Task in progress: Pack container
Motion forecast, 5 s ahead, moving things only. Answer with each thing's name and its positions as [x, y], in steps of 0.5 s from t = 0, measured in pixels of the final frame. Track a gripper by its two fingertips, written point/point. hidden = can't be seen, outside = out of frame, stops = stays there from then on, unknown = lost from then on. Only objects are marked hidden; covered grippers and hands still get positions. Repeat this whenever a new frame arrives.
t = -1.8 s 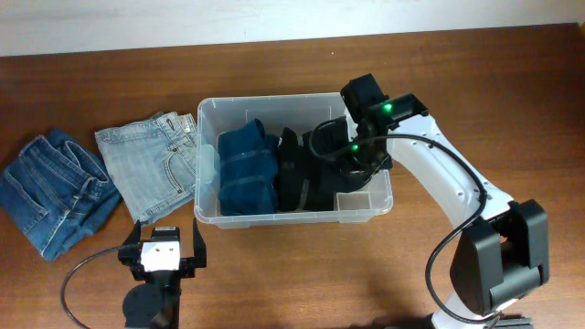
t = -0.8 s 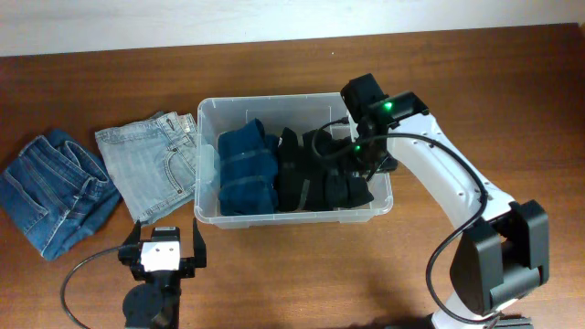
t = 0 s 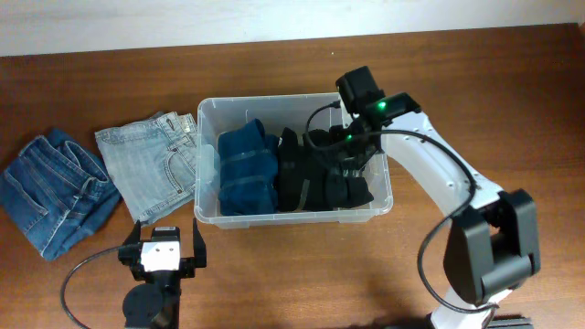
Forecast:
robot's left gripper: [140, 221]/[192, 220] [140, 221]/[192, 220] [140, 221]/[192, 220] [140, 221]/[192, 220] [140, 221]/[192, 220] [140, 221]/[192, 220] [137, 213]/[192, 214] [147, 166]/[201, 176] [151, 179]/[151, 179] [167, 190]/[167, 190] [190, 201]/[190, 201]
robot's right gripper: [345, 150]/[345, 150] [343, 157]/[346, 157] [380, 106]/[394, 105] [468, 105]/[518, 121] [484, 107]/[534, 126] stops

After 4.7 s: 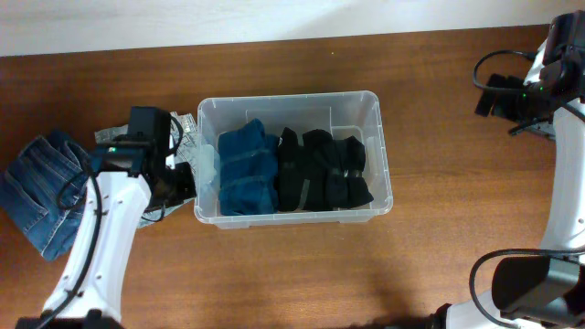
robot's left gripper: [178, 196]/[178, 196] [194, 201]/[194, 201] [198, 199]/[198, 199] [135, 197]/[172, 179] [123, 193]/[163, 171] [126, 199]/[165, 175] [119, 195]/[155, 167] [122, 210]/[155, 181] [126, 210]/[158, 181] [131, 207]/[162, 178] [136, 198]/[164, 176]

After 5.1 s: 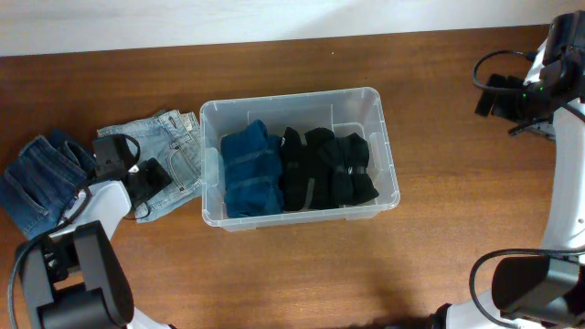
folded light blue jeans: [154, 163] [154, 162] [155, 167] [150, 176] [144, 185] [145, 188] [145, 188] [146, 187] [146, 186] [146, 185] [143, 146]
robot's left gripper: [139, 195]/[164, 177] [150, 189]/[162, 179] [147, 189]/[151, 186] [131, 184]/[136, 180] [114, 208]/[132, 192] [106, 218]/[141, 188] [107, 214]/[144, 186] [101, 214]/[139, 190] [113, 215]/[145, 194] [134, 202]/[137, 200] [134, 168]/[138, 165]

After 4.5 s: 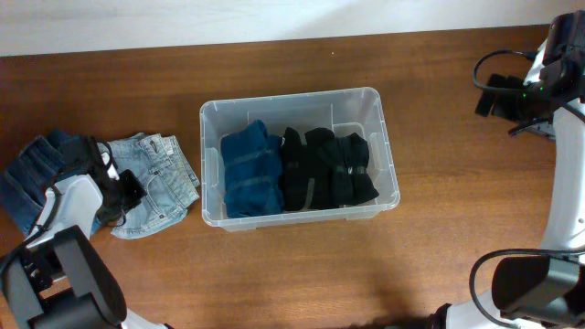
folded light blue jeans: [146, 185] [143, 146] [140, 107] [225, 74] [316, 79] [348, 101] [348, 120] [349, 139] [348, 146] [343, 148] [338, 150]
robot's left gripper: [134, 202]/[137, 200] [134, 168]/[138, 165] [146, 113]/[151, 110] [220, 66]/[225, 64] [325, 78]/[331, 77] [361, 108]/[366, 108] [352, 135]/[357, 135] [334, 150]/[340, 150] [330, 154]/[336, 153] [324, 158]/[330, 156] [321, 160]/[327, 158]

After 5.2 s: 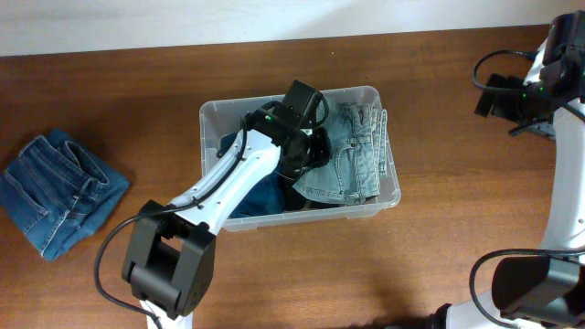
folded light blue jeans: [337, 151] [336, 152] [335, 154] [335, 155] [334, 155] [333, 156] [332, 156] stops
robot's left gripper: [321, 161]/[327, 159] [318, 164]/[328, 161] [299, 161]/[338, 155] [315, 127]/[327, 127] [327, 126]/[336, 127] [320, 138]/[329, 139] [345, 139]/[354, 141] [354, 161]/[361, 163] [330, 149]/[337, 151] [297, 166]/[304, 167] [299, 171]/[299, 171]

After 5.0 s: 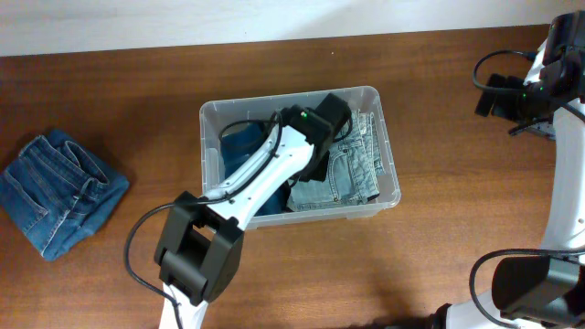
folded light blue jeans: [329, 160] [263, 159] [248, 160] [248, 160] [248, 160] [248, 160] [249, 160] [251, 161] stops
robot's left gripper: [299, 171]/[299, 171] [215, 120]/[215, 120] [193, 124]/[194, 124] [175, 128]/[218, 120] [219, 141]/[229, 141] [219, 161]/[219, 161] [215, 177]/[215, 177] [225, 197]/[225, 197] [234, 196]/[234, 196] [245, 206]/[245, 206] [273, 196]/[273, 196]

